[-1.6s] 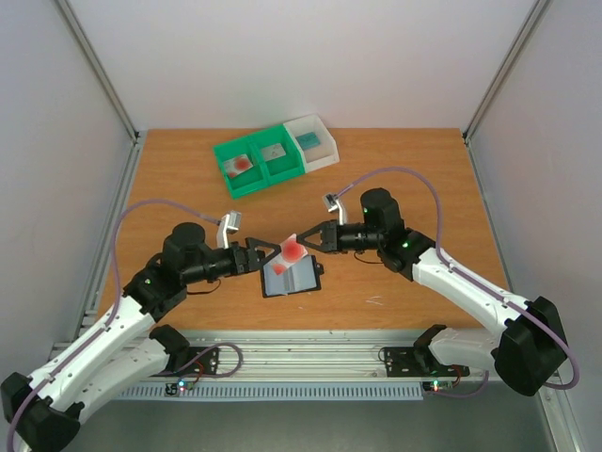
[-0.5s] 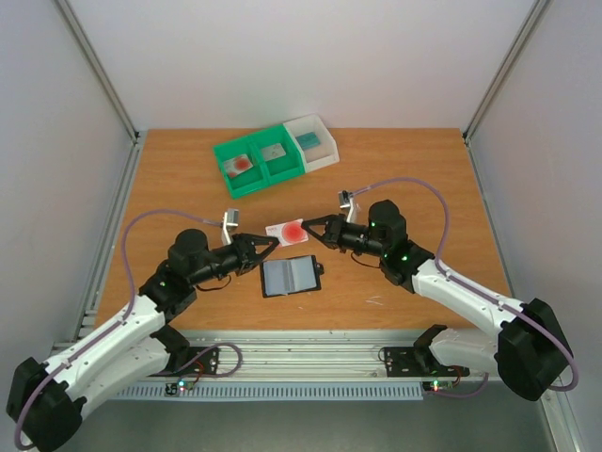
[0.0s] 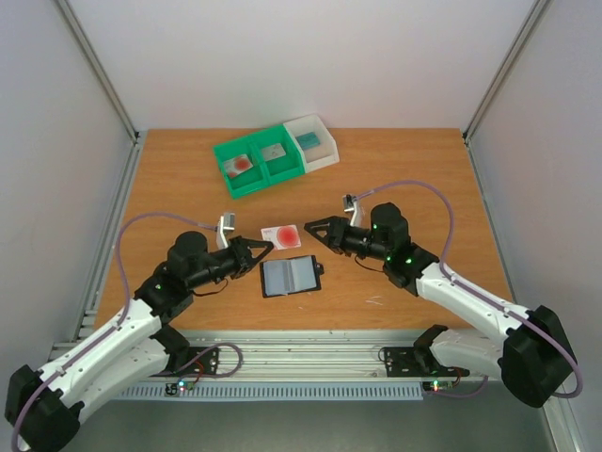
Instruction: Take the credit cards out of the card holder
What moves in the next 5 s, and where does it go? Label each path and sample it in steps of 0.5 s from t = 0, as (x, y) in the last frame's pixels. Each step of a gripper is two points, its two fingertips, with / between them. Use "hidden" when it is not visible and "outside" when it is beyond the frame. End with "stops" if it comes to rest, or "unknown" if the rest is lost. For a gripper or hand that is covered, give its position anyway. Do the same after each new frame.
white card with red circles: (281, 237) (262, 212) (244, 187) (238, 170) (236, 167) stops
robot's left gripper: (271, 245)/(271, 245) (259, 224)/(259, 224) (240, 190)/(240, 190) (233, 172)/(233, 172) (235, 160)/(235, 160) (232, 162)/(232, 162) (232, 163)/(235, 161) (230, 161)/(236, 158) (224, 159)/(237, 153) (211, 155)/(240, 141) (219, 202)/(244, 188)
robot's right gripper: (306, 226)/(311, 230) (310, 239)/(328, 244) (312, 251)/(331, 254) (312, 255)/(332, 256) (311, 254)/(332, 256) (310, 250)/(332, 252) (310, 250)/(333, 252) (311, 250)/(335, 253) (312, 250)/(336, 252) (317, 251)/(343, 254) (314, 253)/(340, 257)

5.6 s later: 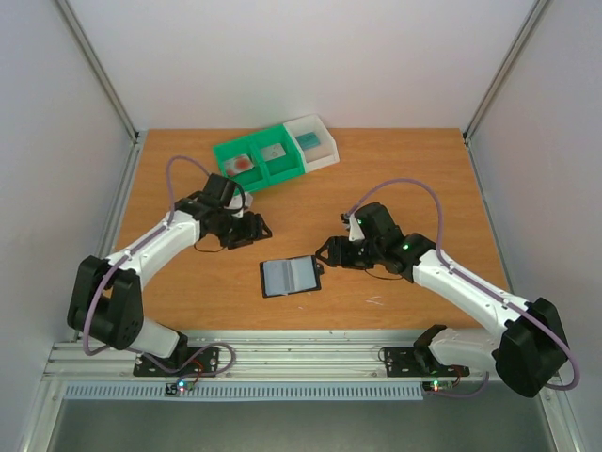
robot's left gripper: (252, 240)/(270, 234) (254, 256)/(268, 252) (263, 268)/(271, 264) (269, 263)/(273, 261) (269, 271)/(273, 269) (266, 268)/(275, 262) (267, 268)/(277, 261) (268, 267)/(279, 259) (271, 267)/(284, 257) (274, 266)/(286, 256) (285, 273)/(298, 263)
robot's right gripper: (317, 254)/(333, 257) (311, 261)/(321, 262) (297, 273)/(306, 274) (293, 276)/(300, 276) stops

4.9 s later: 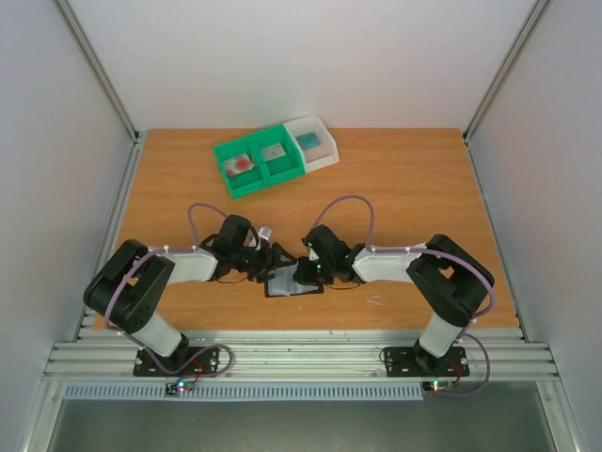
robot's left gripper: (283, 272)/(296, 261) (298, 274)/(311, 264) (304, 270)/(318, 261) (287, 265)/(302, 256) (270, 271)/(285, 261) (270, 272)/(285, 262) (270, 272)/(285, 262) (274, 267)/(289, 256) stops
robot's right gripper: (294, 277)/(296, 278) (309, 278)/(315, 279) (321, 272)/(328, 273) (309, 274)/(315, 274) (293, 278)/(299, 277) stops

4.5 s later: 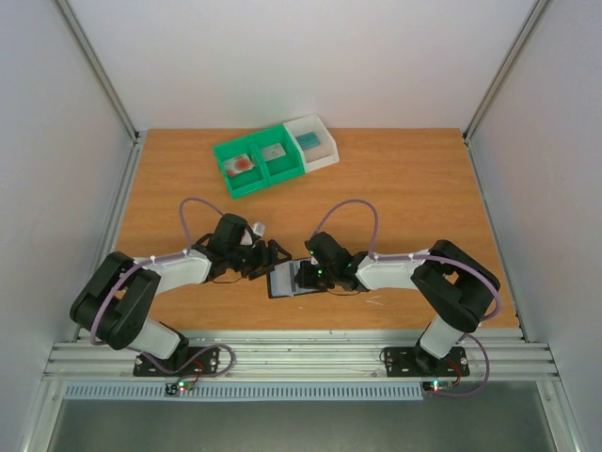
robot's left gripper: (274, 267)/(291, 257) (275, 268)/(292, 258) (282, 271)/(298, 260) (286, 271)/(302, 261) (293, 271)/(309, 262) (297, 271)/(313, 263) (298, 270)/(313, 261) (290, 272)/(304, 265) (285, 274)/(298, 268) (290, 273)/(300, 267) (295, 271)/(301, 267)
robot's right gripper: (296, 279)/(297, 279) (296, 279)/(297, 279) (295, 279)/(297, 279) (302, 278)/(306, 278) (316, 272)/(321, 272) (319, 269)/(324, 270) (320, 269)/(326, 269) (316, 278)/(324, 278) stops

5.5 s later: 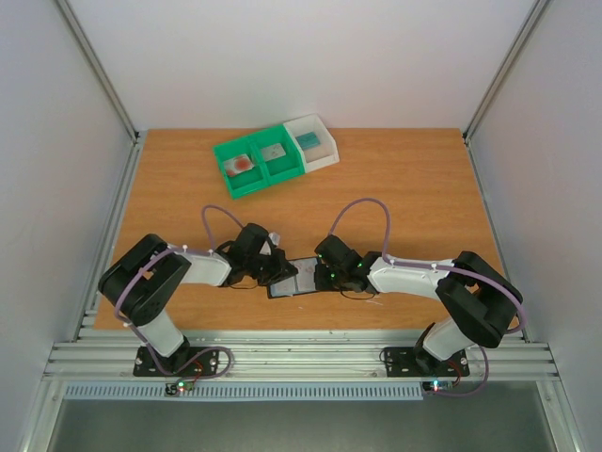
white card with faint pattern: (307, 275) (304, 275) (286, 275) (289, 265) (297, 264) (304, 277) (308, 284) (310, 287) (310, 286) (309, 271) (301, 239)
robot's left gripper: (297, 272)/(297, 272) (295, 269)/(295, 269) (280, 269)/(280, 269) (281, 258)/(281, 258) (287, 257)/(287, 257) (297, 269)/(297, 269) (301, 274)/(301, 274) (302, 276)/(302, 276) (303, 275)/(303, 275) (291, 262)/(301, 264) (268, 241)/(281, 235)
robot's right gripper: (317, 281)/(320, 281) (317, 281)/(320, 281) (314, 281)/(320, 281) (305, 272)/(313, 272) (306, 267)/(317, 266) (320, 272)/(331, 264) (316, 268)/(324, 264) (313, 269)/(318, 267) (313, 271)/(315, 270) (312, 265)/(312, 265) (308, 222)/(308, 222)

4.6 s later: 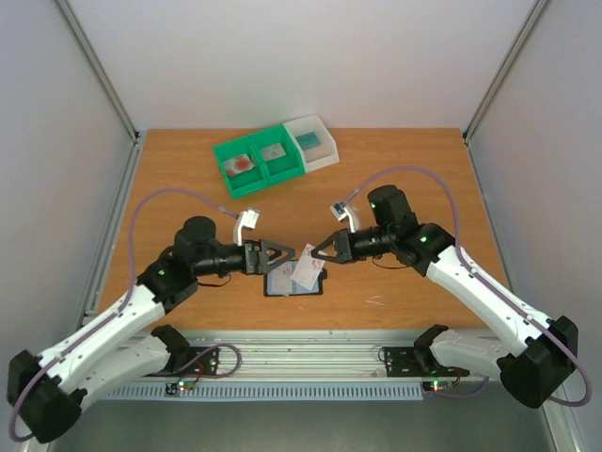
white card with faint pattern: (309, 266) (298, 229) (296, 218) (295, 214) (282, 207) (268, 192) (259, 171) (261, 154) (265, 150) (268, 150) (271, 152)
robot's left gripper: (281, 251)/(294, 253) (271, 239)/(282, 232) (286, 232)/(289, 227) (288, 229)/(288, 229) (277, 223)/(277, 223) (260, 200)/(260, 200) (258, 176)/(258, 176) (262, 154)/(262, 154) (264, 151)/(265, 151) stops
robot's right gripper: (313, 253)/(313, 253) (307, 214)/(307, 214) (307, 206)/(307, 206) (307, 206)/(308, 208) (310, 220)/(327, 230) (319, 237)/(340, 243) (318, 242)/(341, 249) stops

